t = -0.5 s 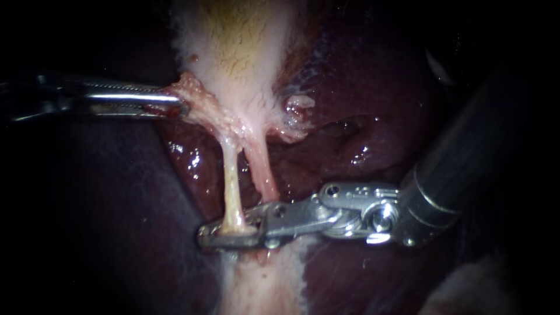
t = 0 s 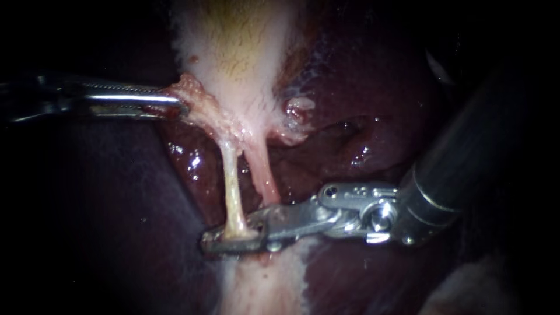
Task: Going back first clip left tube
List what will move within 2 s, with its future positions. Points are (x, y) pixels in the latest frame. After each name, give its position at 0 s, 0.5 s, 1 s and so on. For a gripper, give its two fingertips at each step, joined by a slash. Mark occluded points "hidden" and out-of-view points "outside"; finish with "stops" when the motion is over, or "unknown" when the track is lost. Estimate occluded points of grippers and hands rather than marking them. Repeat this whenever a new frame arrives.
white surgical clip: (234, 238) (237, 223) (242, 207) stops
pale yellow tube: (233, 191) (234, 181) (236, 171) stops
right gripper: (204, 236)/(203, 250) (216, 209)/(212, 254) (235, 180)/(231, 229) (290, 167)/(292, 219) (326, 151)/(328, 205)

